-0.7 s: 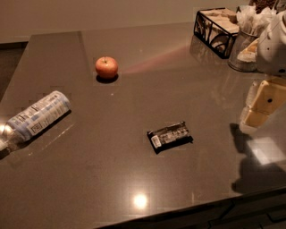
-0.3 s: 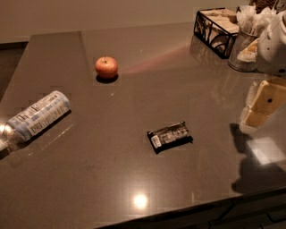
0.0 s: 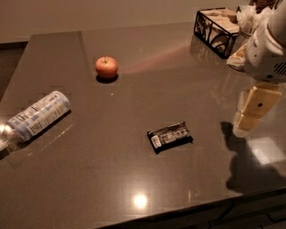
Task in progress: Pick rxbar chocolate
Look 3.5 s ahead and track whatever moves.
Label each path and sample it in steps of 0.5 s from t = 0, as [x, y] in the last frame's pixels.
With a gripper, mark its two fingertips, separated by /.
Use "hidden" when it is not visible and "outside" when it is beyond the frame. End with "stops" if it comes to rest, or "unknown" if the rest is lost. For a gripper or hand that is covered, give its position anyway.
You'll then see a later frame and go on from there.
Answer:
black chocolate RXBAR: [170, 136] [170, 136] [170, 136] [170, 136] [170, 136] [170, 136] [169, 136] [183, 117]
robot gripper: [240, 135]/[228, 63] [222, 144]/[205, 78] [208, 152]/[188, 91] [196, 157]/[175, 101] [186, 156]/[167, 109] [180, 147]/[168, 119] [177, 142]/[170, 125] [191, 126]/[184, 106]

